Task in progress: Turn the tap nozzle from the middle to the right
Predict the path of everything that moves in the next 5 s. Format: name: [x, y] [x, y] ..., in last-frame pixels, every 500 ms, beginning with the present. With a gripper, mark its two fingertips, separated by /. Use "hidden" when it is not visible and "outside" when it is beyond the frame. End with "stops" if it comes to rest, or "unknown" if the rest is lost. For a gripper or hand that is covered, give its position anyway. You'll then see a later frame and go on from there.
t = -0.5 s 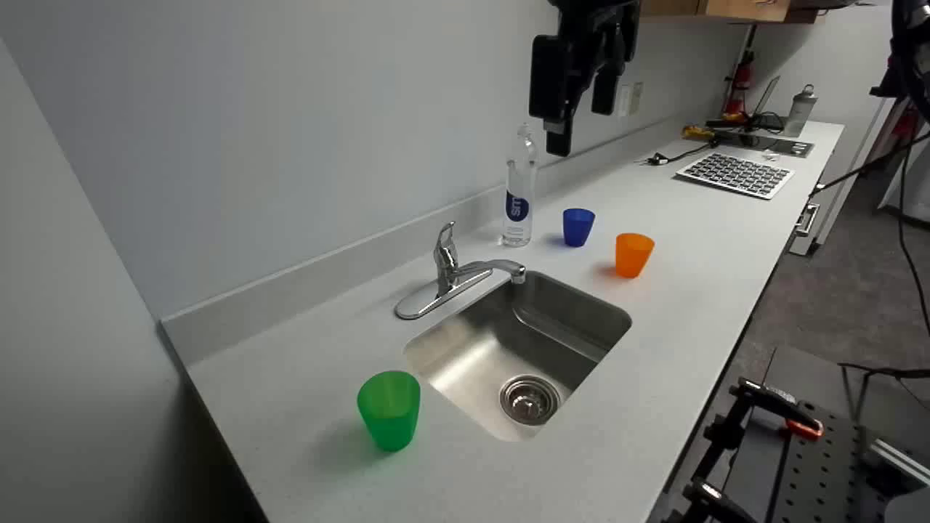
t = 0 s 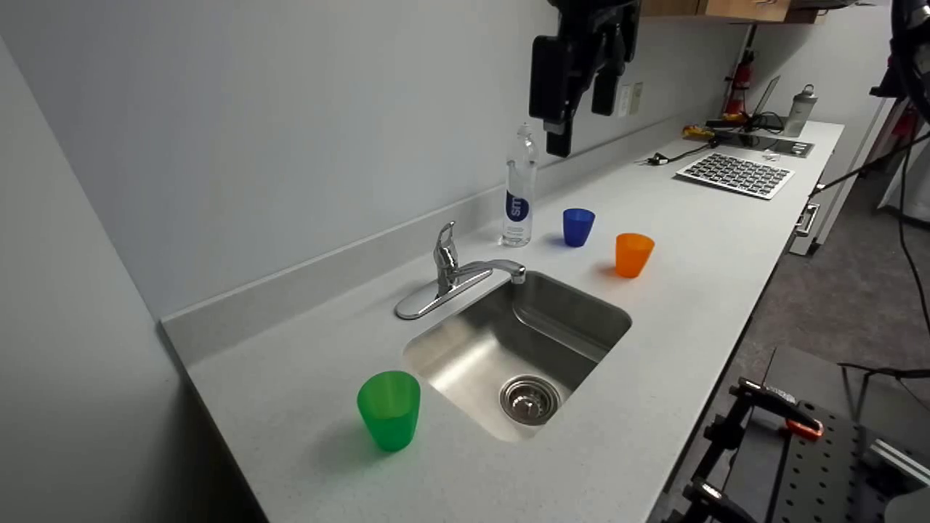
gripper: [600, 110]/[560, 149] [600, 110]/[560, 149] [600, 111]/[560, 149] [599, 120]/[559, 158] [594, 145]/[553, 183] [587, 162]/[547, 199] [588, 165]/[547, 203] [578, 186]/[539, 223] [537, 200]/[497, 233] [509, 218]/[470, 249] [498, 241]/[459, 273]

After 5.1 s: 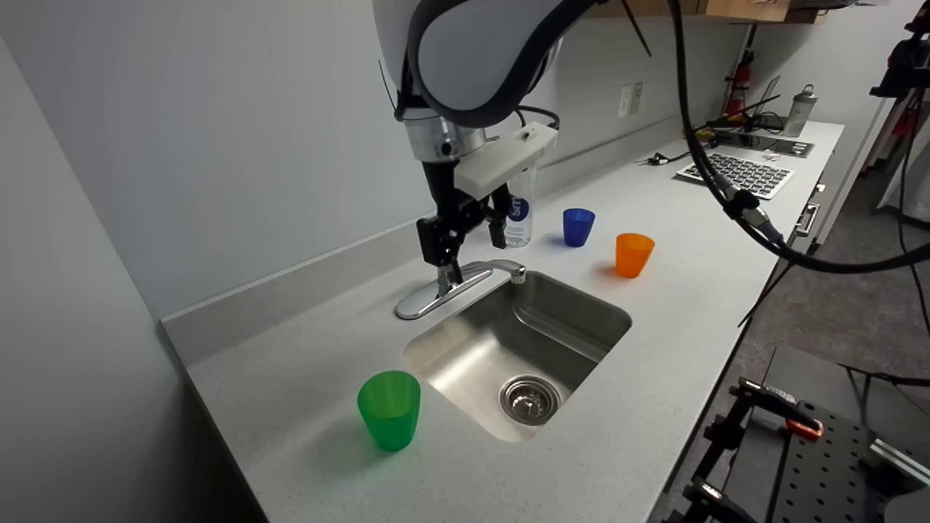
chrome tap nozzle: [493, 269] [493, 269] [493, 269] [493, 269] [493, 269] [493, 269] [493, 269] [496, 266] [503, 259] [507, 252] [507, 250]
gripper: [497, 245]/[458, 277] [496, 261]/[457, 294] [494, 268]/[456, 300] [490, 279]/[457, 308] [473, 287]/[460, 298] [486, 270]/[486, 271] [504, 275]/[504, 275] [507, 274]/[507, 275] [525, 265]/[525, 266] [544, 257]/[544, 257] [562, 244]/[561, 245]

